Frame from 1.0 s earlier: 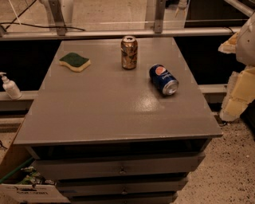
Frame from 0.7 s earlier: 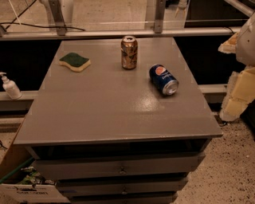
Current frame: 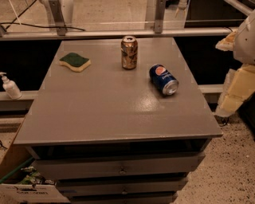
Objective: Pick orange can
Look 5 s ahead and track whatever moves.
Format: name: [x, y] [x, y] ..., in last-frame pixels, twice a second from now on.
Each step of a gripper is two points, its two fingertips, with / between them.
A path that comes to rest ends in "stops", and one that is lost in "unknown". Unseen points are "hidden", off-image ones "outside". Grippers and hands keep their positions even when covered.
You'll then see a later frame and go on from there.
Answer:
robot gripper: [221, 114]/[217, 47] [204, 102]/[206, 44] [187, 90]/[195, 41] [178, 89]/[189, 41] [162, 82]/[178, 40] [150, 74]/[168, 39] [137, 69]/[157, 41] [130, 68]/[150, 41] [122, 66]/[137, 41] [117, 62]/[128, 43] [118, 62]/[124, 46]

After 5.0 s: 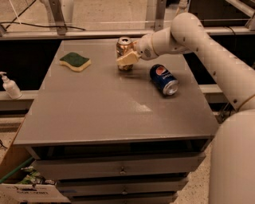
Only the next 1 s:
orange can: [125, 54] [132, 48] [136, 41]
robot gripper: [118, 62]/[124, 46] [123, 57]/[130, 41] [126, 51]/[133, 35]

